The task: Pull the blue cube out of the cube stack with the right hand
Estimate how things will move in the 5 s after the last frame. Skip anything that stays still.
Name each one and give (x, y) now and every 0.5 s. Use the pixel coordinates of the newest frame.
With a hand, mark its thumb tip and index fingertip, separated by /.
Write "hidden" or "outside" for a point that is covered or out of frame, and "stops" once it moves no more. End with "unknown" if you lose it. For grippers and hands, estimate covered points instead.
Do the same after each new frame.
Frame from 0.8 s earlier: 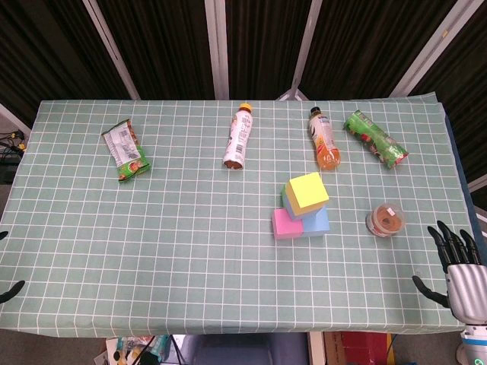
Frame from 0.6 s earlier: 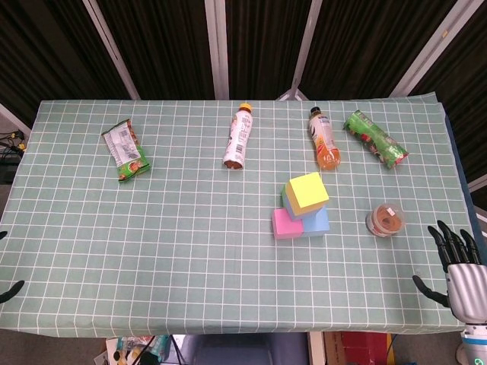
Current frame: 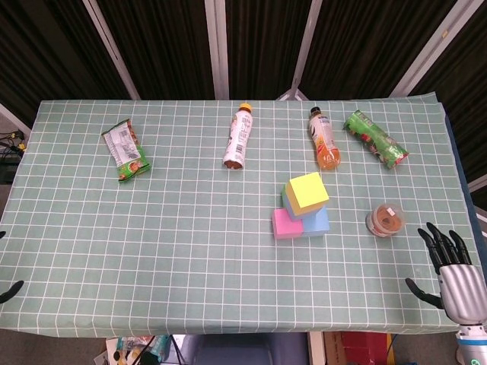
blue cube: (314, 221) (314, 221) (314, 221) (314, 221) (314, 221) (314, 221) (313, 221) (309, 220) (305, 218) (303, 212) (322, 203)
blue cube: (301, 203) (301, 203) (301, 203) (301, 203) (301, 203) (301, 203) (299, 204) (293, 205) (282, 202) (261, 197) (246, 194)
yellow cube: (307, 193) (307, 193) (307, 193) (307, 193) (307, 193) (306, 193) (304, 195) (296, 195) (270, 192) (236, 184) (214, 179)
pink cube: (287, 224) (287, 224) (287, 224) (287, 224) (287, 224) (287, 224) (286, 224) (283, 226) (277, 226) (263, 227) (248, 229)
green cube: (296, 197) (296, 197) (296, 197) (296, 197) (296, 197) (296, 197) (294, 197) (291, 197) (289, 195) (290, 191) (303, 184)
left robot hand: (23, 282)/(5, 232) (23, 282)/(5, 232) (22, 282)/(4, 232) (19, 280)/(0, 230) (18, 278)/(0, 229) (19, 277)/(0, 227) (20, 277)/(1, 228) (19, 277)/(0, 228) (18, 277)/(0, 228) stops
right robot hand: (406, 279)/(419, 230) (386, 270)/(396, 220) (363, 260)/(371, 209) (333, 245)/(340, 195) (314, 239)/(324, 191) (311, 238)/(321, 199) (310, 236)/(318, 201) (306, 235)/(312, 202) (302, 232)/(304, 200) (299, 226)/(300, 195) (319, 217)/(321, 186)

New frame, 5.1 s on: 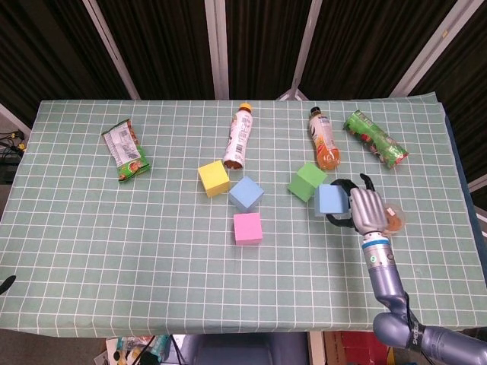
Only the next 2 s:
blue cube: (331, 201) (347, 222) (336, 241) (331, 244) (331, 244)
right robot hand: (327, 215)/(330, 185) (343, 236)/(346, 206) (334, 255)/(332, 225) (339, 261)/(340, 212) (399, 255)/(418, 203)

